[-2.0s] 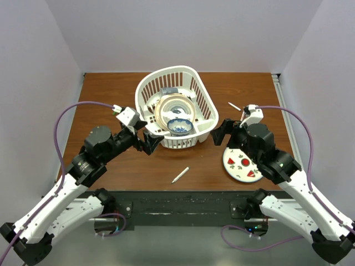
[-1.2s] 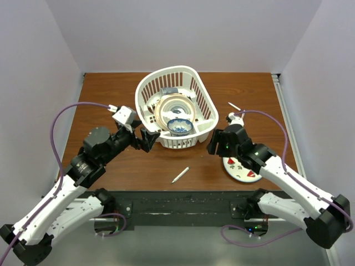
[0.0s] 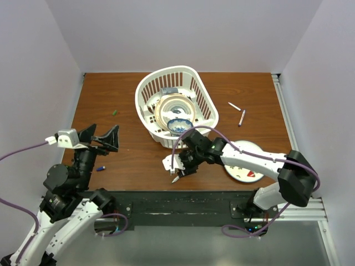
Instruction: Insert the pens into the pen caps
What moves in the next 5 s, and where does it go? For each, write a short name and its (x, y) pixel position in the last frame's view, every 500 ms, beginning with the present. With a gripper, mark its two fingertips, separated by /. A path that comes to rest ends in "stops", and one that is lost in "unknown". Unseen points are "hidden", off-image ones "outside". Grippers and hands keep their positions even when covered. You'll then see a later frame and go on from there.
white marker with green tip: (180, 175) (180, 175) hidden (172, 168) (164, 155) (159, 150) (158, 151) (159, 152) (159, 154) (160, 155) (171, 154)
robot's left gripper: (96, 123)/(117, 124) (91, 125)/(112, 124) (87, 126)/(107, 124) (110, 135)/(125, 134) (142, 148)/(154, 148) (151, 146)/(160, 147) (152, 144)/(157, 145) (156, 145)/(156, 145) (158, 146)/(158, 147) (159, 148)/(160, 149) (131, 116)/(149, 117)
robot's right gripper: (180, 174)/(176, 166) (182, 177)/(180, 172) (180, 173)/(179, 172) (178, 173)/(178, 172) (165, 155)/(165, 154) (160, 151)/(160, 150) (159, 153)/(159, 152) (156, 158)/(158, 154) (155, 164)/(156, 162) (155, 166)/(155, 165) (163, 164)/(164, 162)

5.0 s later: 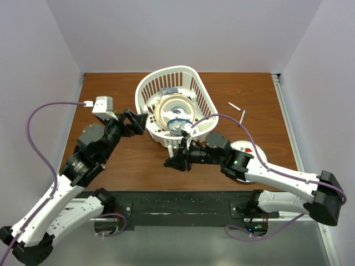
white marker with green tip: (171, 154) (190, 152) (194, 153) (192, 152) (192, 152) (196, 151) (203, 149) (211, 148) (219, 146) (227, 145) (230, 145)
green pen cap: hidden (115, 112) (115, 112) (115, 112) hidden hidden hidden hidden hidden (125, 149) (125, 149)
robot's left gripper: (128, 114)/(147, 114) (92, 105)/(109, 93) (106, 114)/(115, 104) (110, 113)/(117, 106) (111, 117)/(117, 110) (112, 115)/(115, 111) (110, 123)/(114, 121) (123, 144)/(127, 143) (122, 148)/(127, 148) (116, 146)/(132, 146) (111, 138)/(125, 127)
robot's right gripper: (164, 164)/(165, 162) (181, 159)/(182, 157) (185, 160)/(186, 158) (184, 159)/(185, 157) (183, 159)/(184, 157) (184, 159)/(185, 157) (189, 157)/(190, 156) (202, 151)/(203, 150) (205, 151)/(206, 149) (213, 149)/(214, 148) (216, 149)/(217, 147)

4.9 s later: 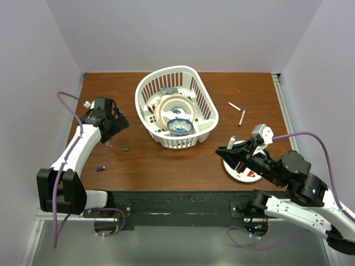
white marker with green tip: (230, 145) (230, 146) (228, 146) (231, 147) (226, 145) (199, 153) (178, 158) (172, 157) (170, 157) (169, 155) (169, 154)
green pen cap: (125, 149) (125, 149) (125, 149) (125, 150) (125, 150) hidden (159, 129) (162, 134) (164, 138) (166, 140) (167, 143)
robot's left gripper: (111, 137)/(126, 127) (120, 152)/(123, 140) (123, 155)/(124, 145) (124, 156)/(125, 150) (124, 152)/(124, 152) (128, 130)/(128, 130) (156, 127)/(156, 127) (163, 135)/(163, 135) (165, 138)/(165, 138) (167, 140)/(167, 140) (168, 143)/(168, 143)
robot's right gripper: (216, 149)/(217, 147) (215, 150)/(217, 148) (214, 150)/(215, 148) (217, 150)/(219, 148) (214, 149)/(215, 147) (188, 163)/(189, 161) (170, 168)/(171, 167) (165, 169)/(166, 168) (163, 168)/(164, 167) (162, 168)/(163, 166) (162, 165)/(163, 164)

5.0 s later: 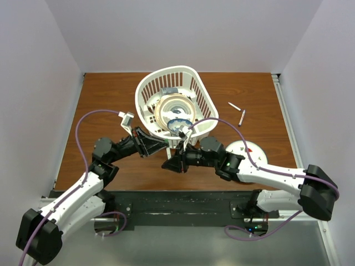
white marker with green tip: (169, 154) (169, 155) (170, 155) (171, 156) (173, 158) (175, 159) (176, 155) (177, 151) (178, 146) (180, 144) (182, 143)
green pen cap: (167, 143) hidden hidden hidden hidden (173, 150) (174, 145) (174, 140) (175, 135) (179, 133) (182, 132)
robot's left gripper: (168, 143)/(168, 143) (168, 139)/(170, 150) (169, 132)/(172, 144) (172, 135)/(172, 141) (172, 143)/(172, 145) (175, 146)/(175, 147) (175, 147)/(175, 148) (177, 148)/(176, 149) (180, 141)/(180, 142) (186, 136)/(188, 148) (184, 132)/(188, 142)
robot's right gripper: (162, 165)/(163, 164) (162, 165)/(162, 164) (162, 168)/(163, 166) (163, 169)/(164, 167) (164, 170)/(164, 168) (168, 169)/(169, 167) (171, 169)/(172, 167) (172, 167)/(172, 165) (172, 160)/(172, 158) (172, 153)/(172, 151) (174, 150)/(174, 148)

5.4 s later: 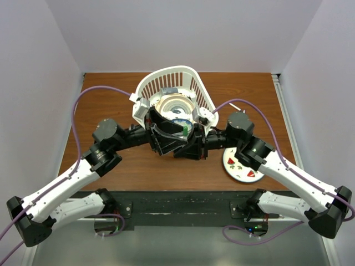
white marker with green tip: (184, 141) (184, 142) (182, 146) (180, 144) (180, 142) (176, 142) (162, 144) (144, 154) (138, 165) stops
green pen cap: (185, 131) (184, 130) hidden hidden hidden hidden hidden hidden hidden (138, 157) (138, 157)
robot's left gripper: (185, 128)/(187, 140) (188, 123)/(190, 132) (188, 131)/(188, 133) (184, 134)/(184, 135) (181, 129)/(181, 130) (182, 126)/(182, 127) (172, 127)/(173, 128) (140, 139)/(142, 139) (136, 151)/(138, 150) (129, 148)/(142, 146) (120, 124)/(139, 123)
robot's right gripper: (174, 154)/(174, 152) (173, 156)/(173, 154) (173, 158)/(173, 156) (174, 159)/(174, 157) (174, 154)/(175, 152) (175, 152)/(175, 150) (192, 168)/(191, 155) (199, 172)/(200, 157) (202, 173)/(203, 157) (202, 165)/(206, 151) (206, 130)/(218, 130)

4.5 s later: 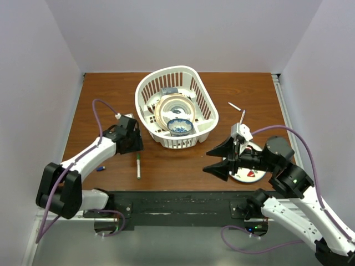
white pen with purple tip: (242, 118) (242, 118) (242, 118) (242, 118) (241, 117) (239, 114) (222, 112) (184, 126) (179, 132) (178, 130) (176, 131)
robot's left gripper: (130, 150)/(141, 148) (120, 124)/(139, 123) (125, 127)/(143, 132) (127, 128)/(145, 134) (125, 127)/(143, 132) (123, 127)/(142, 131) (144, 119)/(158, 125) (163, 113)/(170, 116) (179, 117)/(184, 119) (182, 118)/(183, 118) (181, 120)/(182, 120)
robot's right gripper: (203, 167)/(206, 152) (203, 133)/(215, 131) (228, 112)/(246, 118) (236, 118)/(244, 121) (238, 115)/(243, 117) (242, 117)/(242, 117) (212, 101)/(212, 101) (182, 125)/(182, 125) (178, 130)/(178, 129) (174, 133)/(184, 128) (173, 132)/(187, 126)

